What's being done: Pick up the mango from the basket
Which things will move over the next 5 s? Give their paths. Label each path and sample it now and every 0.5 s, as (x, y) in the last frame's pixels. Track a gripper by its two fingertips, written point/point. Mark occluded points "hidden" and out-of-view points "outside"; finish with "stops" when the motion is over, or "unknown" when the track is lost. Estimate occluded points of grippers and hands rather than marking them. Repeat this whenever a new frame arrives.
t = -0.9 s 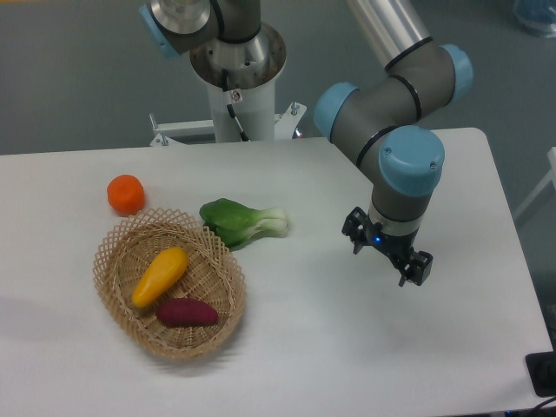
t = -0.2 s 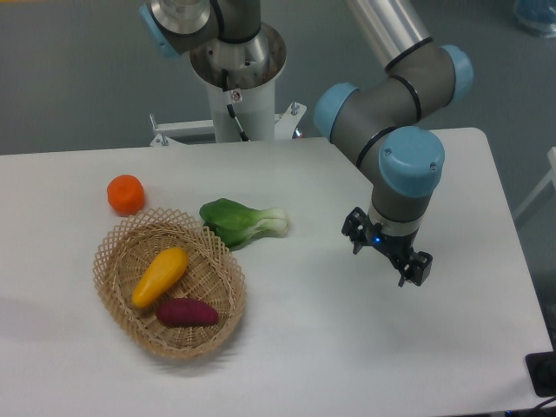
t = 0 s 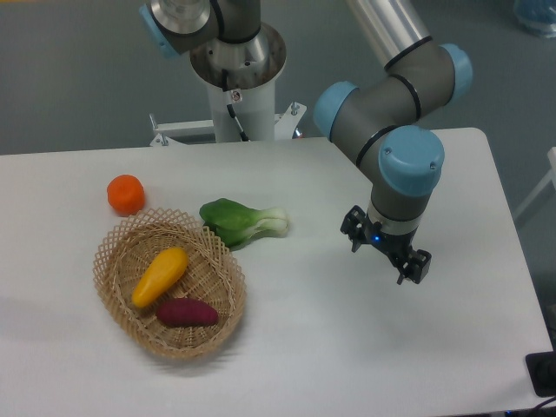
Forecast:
gripper: (401, 280)/(359, 251) (397, 274)/(353, 246) (360, 282)/(315, 256) (286, 273)/(245, 246) (237, 273)/(198, 244) (200, 270)/(160, 245) (191, 275)/(149, 256) (184, 276)/(143, 257) (183, 284)/(142, 266) (177, 283)/(145, 269) (167, 278)/(156, 273)

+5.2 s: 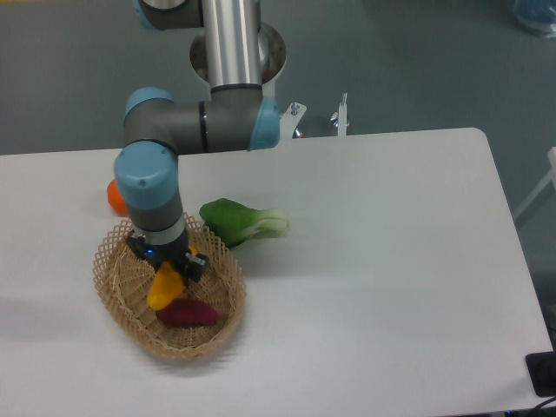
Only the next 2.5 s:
yellow mango: (172, 277) (235, 292) (313, 289) (369, 282) (380, 277) (382, 268)
gripper: (178, 279)/(166, 274) (244, 297)/(231, 293) (331, 291)/(317, 286) (388, 286)/(374, 279) (391, 281)/(377, 274) (392, 271)/(379, 263)

